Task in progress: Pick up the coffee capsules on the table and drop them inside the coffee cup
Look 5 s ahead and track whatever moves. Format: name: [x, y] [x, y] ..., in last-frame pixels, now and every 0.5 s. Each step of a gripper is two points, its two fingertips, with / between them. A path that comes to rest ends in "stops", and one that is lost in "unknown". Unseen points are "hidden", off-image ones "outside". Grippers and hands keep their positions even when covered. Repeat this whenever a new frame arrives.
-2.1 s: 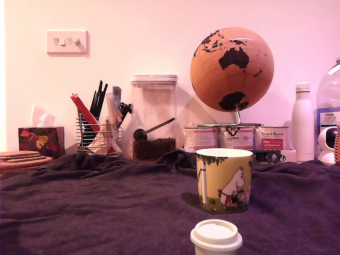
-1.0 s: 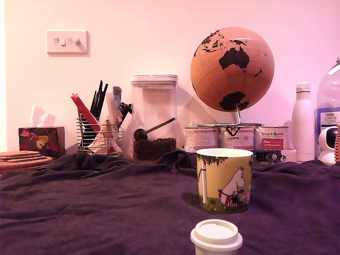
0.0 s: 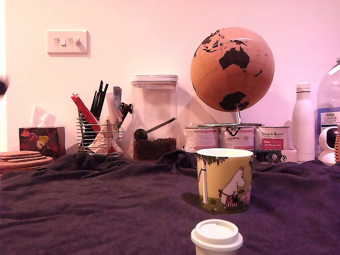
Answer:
black robot gripper: [3, 92]/[7, 84] [14, 103]/[7, 83] [24, 110]/[13, 85] [29, 129]/[19, 108] [43, 163]/[36, 146] [61, 202]/[59, 187] [75, 226]/[69, 206] [123, 254]/[106, 237] [179, 254]/[156, 244] [215, 251]/[190, 233] [243, 254]/[208, 235]

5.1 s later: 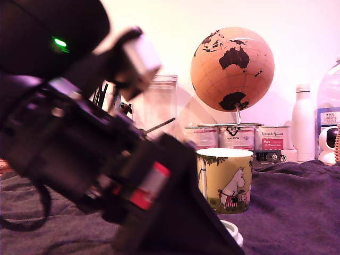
white cup-shaped coffee capsule: [217, 245] hidden [212, 244] [220, 235] [234, 201] [209, 167] [190, 149] [194, 131] [202, 113] [211, 120] [219, 127]
black robot gripper: [245, 254]/[210, 235] [253, 254]/[217, 240] [249, 254]/[223, 246] [254, 247]/[232, 234] [263, 204]/[244, 195] [231, 167]/[217, 161] [211, 148]/[198, 143] [214, 129]/[201, 125] [221, 110]/[207, 109] [228, 117]/[212, 117] [235, 124]/[217, 124]

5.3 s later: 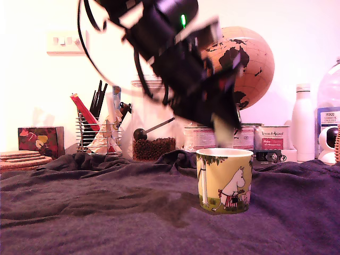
white cup-shaped coffee capsule: [224, 131] [220, 139] hidden hidden hidden hidden hidden hidden hidden hidden hidden
black robot gripper: [240, 127]/[220, 129] [237, 141]/[219, 141] [238, 146]/[212, 147] [234, 143]/[215, 145] [216, 126]/[201, 126] [197, 109]/[188, 107] [163, 99]/[157, 96] [105, 99]/[100, 97] [48, 99]/[43, 98] [19, 98]/[15, 97] [9, 96]/[7, 94]

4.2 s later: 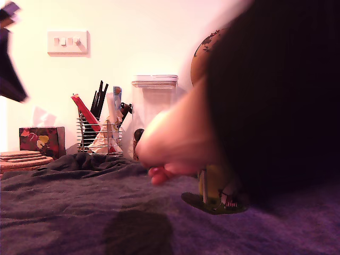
black robot gripper: [25, 99]/[21, 99] [15, 97]/[12, 96] [5, 95]/[3, 93] [30, 85]/[28, 83] [63, 73]/[61, 71] [87, 104]/[85, 100] [88, 116]/[87, 112] [114, 132]/[112, 128] [132, 148]/[129, 144] [145, 164]/[141, 160] [157, 172]/[149, 167]

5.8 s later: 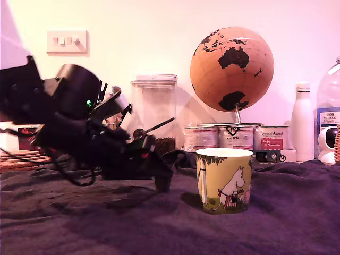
black cup-shaped coffee capsule: [163, 180] [163, 180] [164, 180] [166, 178] [161, 138] [182, 121] [203, 105] [218, 95] [220, 100] [222, 106] [220, 120]
black robot gripper: [172, 174]/[157, 171] [172, 182]/[154, 177] [170, 182]/[160, 177] [173, 180]/[163, 176] [167, 140]/[158, 136] [187, 123]/[178, 120] [208, 107]/[199, 103] [223, 97]/[214, 94] [225, 104]/[216, 100] [228, 110]/[219, 106] [225, 123]/[216, 120]

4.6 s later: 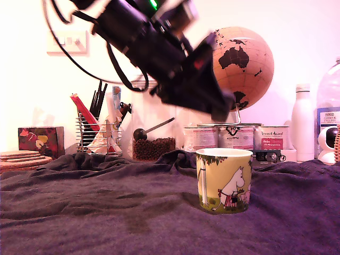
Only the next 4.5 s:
black cup-shaped coffee capsule: [223, 106] [220, 121] [217, 133] hidden hidden hidden hidden hidden hidden hidden
black robot gripper: [228, 110]/[219, 107] [225, 125]/[216, 122] [222, 134]/[213, 131] [221, 123]/[213, 121] [219, 113]/[213, 111] [218, 103]/[212, 101] [185, 108]/[179, 106] [132, 117]/[130, 108] [37, 141]/[32, 137] [8, 132]/[6, 129]

